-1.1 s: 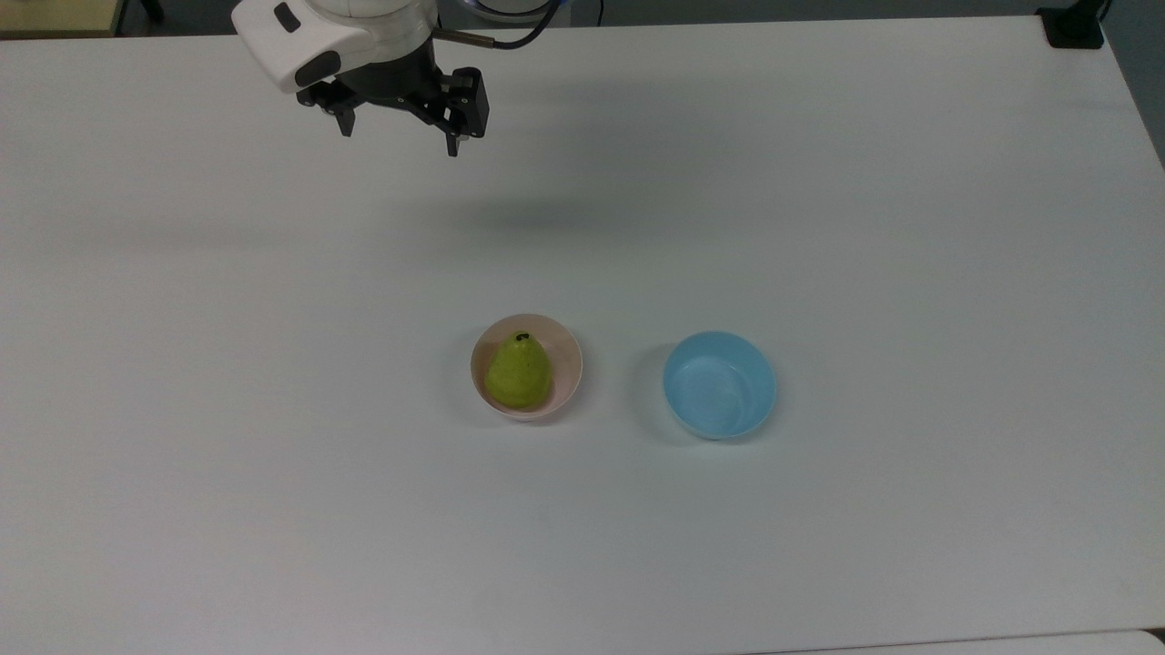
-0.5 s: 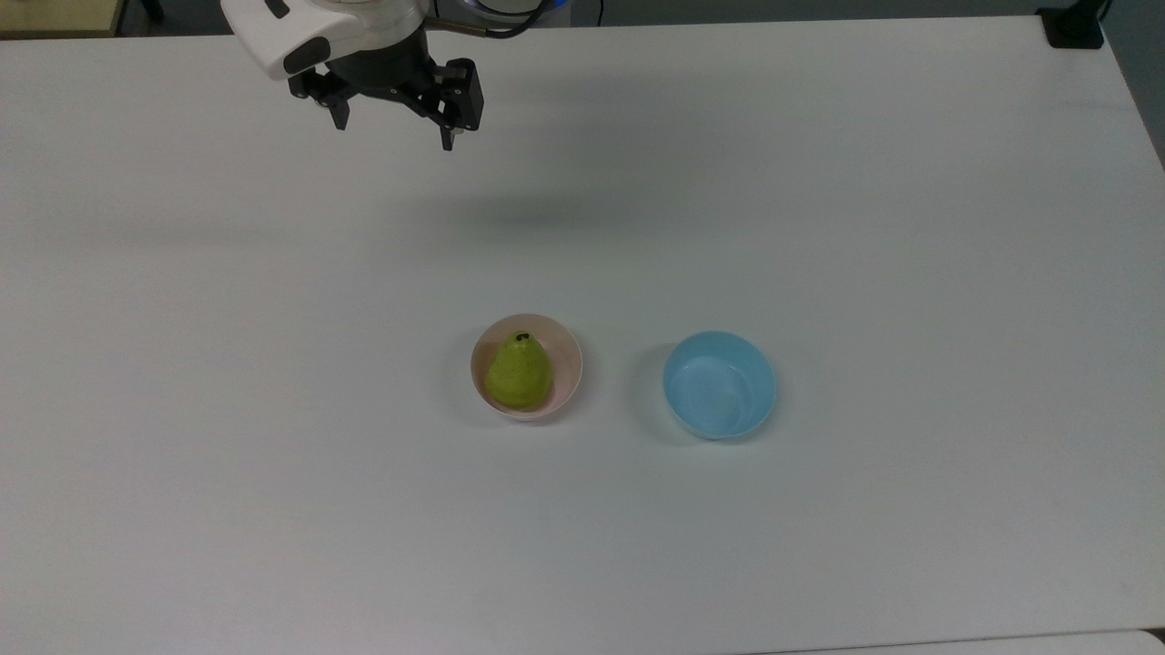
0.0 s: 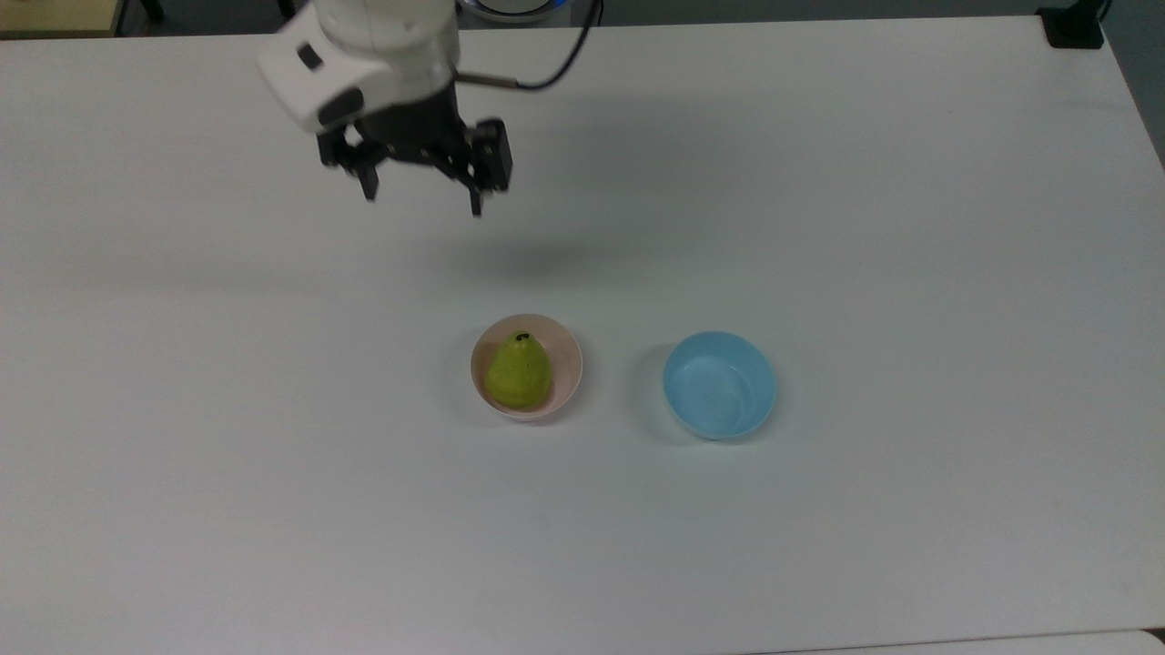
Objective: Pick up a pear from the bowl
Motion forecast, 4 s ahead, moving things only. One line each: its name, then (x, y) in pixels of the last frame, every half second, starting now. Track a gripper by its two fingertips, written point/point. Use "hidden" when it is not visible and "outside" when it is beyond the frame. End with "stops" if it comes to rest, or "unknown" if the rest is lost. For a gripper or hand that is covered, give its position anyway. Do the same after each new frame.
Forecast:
green pear: (519, 373) (519, 373) (519, 373) (529, 374) (523, 342) (475, 274) (448, 271) (440, 288) (439, 285)
gripper: (379, 195)/(475, 207) (442, 305)/(531, 313) (492, 365)/(574, 369) (511, 382)/(565, 385) (501, 335)/(560, 338) (434, 252)/(492, 255) (426, 276)/(479, 279) (417, 290)/(469, 294) (400, 290)/(479, 295)

